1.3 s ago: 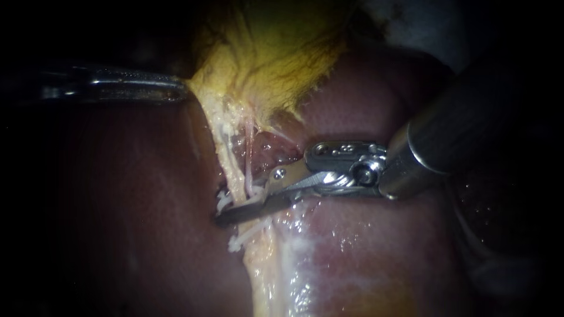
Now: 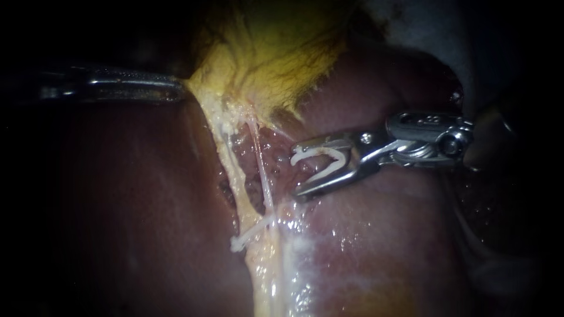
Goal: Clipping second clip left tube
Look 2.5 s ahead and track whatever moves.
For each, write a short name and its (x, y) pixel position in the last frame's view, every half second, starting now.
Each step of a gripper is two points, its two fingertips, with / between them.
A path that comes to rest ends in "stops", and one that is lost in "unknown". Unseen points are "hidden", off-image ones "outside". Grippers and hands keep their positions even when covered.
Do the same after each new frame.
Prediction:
white plastic surgical clip: (318, 169) (303, 180) (288, 190) (273, 201) (261, 212) (249, 223)
right gripper: (293, 149)/(295, 197) (278, 161)/(281, 209) (263, 174)/(268, 221) (248, 186)/(255, 233) (236, 199)/(246, 247) (224, 211)/(237, 260)

